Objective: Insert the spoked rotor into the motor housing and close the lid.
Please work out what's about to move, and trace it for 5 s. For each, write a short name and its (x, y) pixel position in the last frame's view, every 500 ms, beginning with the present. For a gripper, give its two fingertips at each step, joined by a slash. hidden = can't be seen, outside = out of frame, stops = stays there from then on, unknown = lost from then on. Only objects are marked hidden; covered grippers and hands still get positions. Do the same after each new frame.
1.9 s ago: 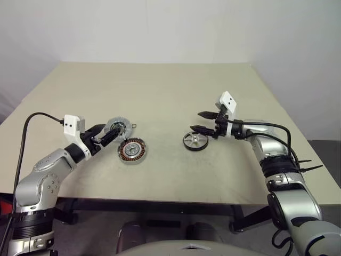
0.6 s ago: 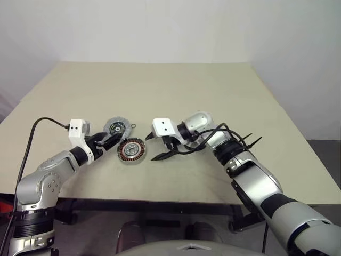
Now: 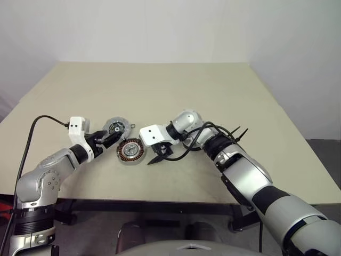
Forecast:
motor housing with copper coils: (131, 151) (129, 152) (129, 152) (129, 152) (128, 152) (128, 149) (133, 140) (139, 132) (150, 129) (157, 129) (158, 129)
round gray motor lid: (117, 130) (115, 130) (115, 130) (114, 130) (114, 130) (117, 126) (125, 118) (133, 110) (143, 108) (153, 107) (155, 107)
right gripper: (140, 142)/(147, 164) (139, 142)/(145, 166) (136, 142)/(145, 167) (135, 142)/(147, 165) (134, 144)/(142, 160) (134, 144)/(139, 154) (139, 136)/(144, 145) (144, 128)/(148, 137) (155, 125)/(160, 133) (163, 125)/(166, 133) (158, 120)/(164, 133)

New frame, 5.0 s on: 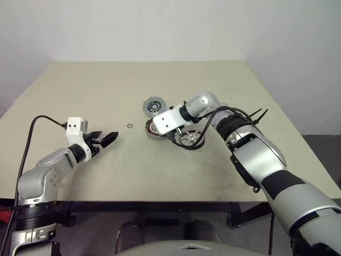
motor housing with copper coils: (158, 129) (160, 129) (160, 129) (161, 129) (162, 129) (162, 129) (163, 129) stops
round gray motor lid: (155, 107) (157, 107) (156, 107) (158, 107) (159, 107) (160, 107) (161, 107) stops
small metal washer: (129, 126) (132, 125) (131, 125) (133, 125) (134, 125) (135, 125) (136, 125) (137, 124) (137, 124) (137, 124) (149, 111)
spoked rotor: (192, 140) (194, 140) (194, 140) (195, 140) (196, 140) (197, 140) stops
left gripper: (102, 132)/(119, 132) (102, 118)/(120, 123) (111, 120)/(128, 126) (120, 123)/(135, 129) (124, 125)/(140, 129) (126, 124)/(142, 126) (129, 122)/(144, 126) (132, 120)/(144, 125) (135, 122)/(141, 124) (136, 122)/(140, 124) (148, 109)/(151, 111)
right gripper: (158, 120)/(164, 133) (156, 97)/(152, 108) (174, 98)/(169, 107) (183, 103)/(179, 110) (182, 103)/(177, 110) (181, 101)/(176, 108) (181, 99)/(177, 106) (183, 96)/(177, 103) (183, 93)/(178, 100) stops

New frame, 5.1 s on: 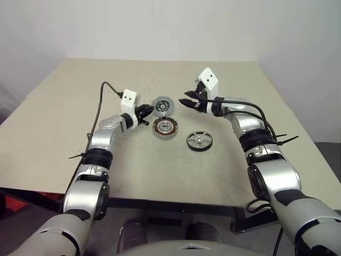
small metal washer: (152, 107) (158, 114) (164, 121) (166, 124) (166, 124) (165, 125) (165, 125) (165, 125) (164, 126) (163, 126) (161, 126)
left gripper: (151, 106)/(154, 108) (157, 112)/(160, 115) (162, 118)/(166, 122) (165, 121)/(168, 125) (164, 121)/(168, 125) (163, 119)/(168, 125) (161, 111)/(166, 116) (148, 111)/(153, 115) (137, 118)/(143, 121) (130, 123)/(135, 126) (126, 123)/(132, 125)
right gripper: (184, 93)/(178, 100) (185, 93)/(179, 100) (186, 93)/(180, 100) (186, 93)/(180, 99) (186, 93)/(180, 99) (186, 92)/(180, 99) (185, 94)/(180, 100) (166, 108)/(161, 115) (164, 114)/(160, 120) (164, 119)/(161, 124) (166, 118)/(164, 122)

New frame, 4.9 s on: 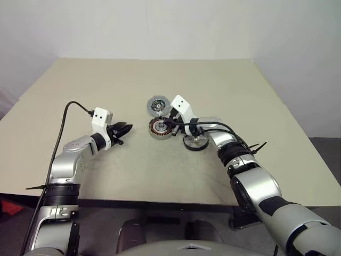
left gripper: (127, 123)/(133, 125) (125, 123)/(132, 125) (123, 121)/(130, 123) (122, 120)/(128, 122) (119, 117)/(125, 119) (117, 116)/(123, 117) (116, 117)/(123, 118) (115, 117)/(122, 119) stops
right gripper: (166, 119)/(164, 123) (166, 114)/(164, 118) (164, 118)/(162, 121) (162, 121)/(160, 124) (161, 124)/(160, 126) (161, 124)/(159, 127) (162, 123)/(160, 126) (163, 121)/(161, 124) (163, 119)/(161, 123) (162, 122)/(159, 125) (169, 121)/(166, 125)

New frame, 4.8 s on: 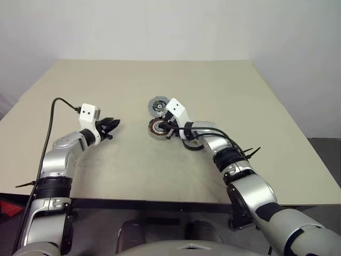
spoked rotor: (195, 140) (196, 140) (196, 140) (198, 140) (199, 141) (197, 140) (190, 133) (170, 113) (162, 119) (161, 121) (162, 122)
left gripper: (114, 118)/(120, 120) (116, 120)/(123, 122) (119, 122)/(125, 124) (121, 125)/(127, 126) (120, 130)/(126, 131) (118, 131)/(124, 133) (117, 131)/(123, 133) (118, 132)/(124, 133) (117, 131)/(123, 133) stops
right gripper: (160, 124)/(159, 126) (182, 117)/(176, 122) (203, 110)/(194, 117) (218, 115)/(209, 119) (220, 129)/(218, 131) (205, 140)/(204, 142) (192, 136)/(190, 138) (172, 114)/(171, 116) (162, 120)/(161, 122) (161, 122)/(160, 124) (162, 122)/(161, 125)

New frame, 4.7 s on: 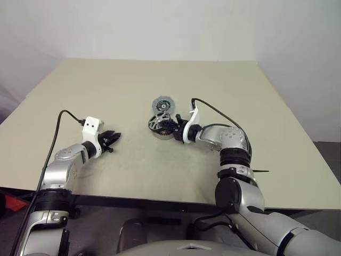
spoked rotor: (160, 122) (163, 122) (166, 122) (167, 121) (166, 121) (165, 120) (165, 120) (166, 122) (167, 123) (168, 124) (169, 125)
right gripper: (160, 122)/(159, 125) (163, 122)/(162, 125) (166, 122)/(165, 125) (166, 121)/(165, 124) (166, 121)/(165, 123) (165, 120)/(164, 123) (165, 121)/(164, 123) (165, 123)/(164, 125) (166, 123)/(165, 126) (167, 124)/(166, 127) (169, 124)/(168, 127)

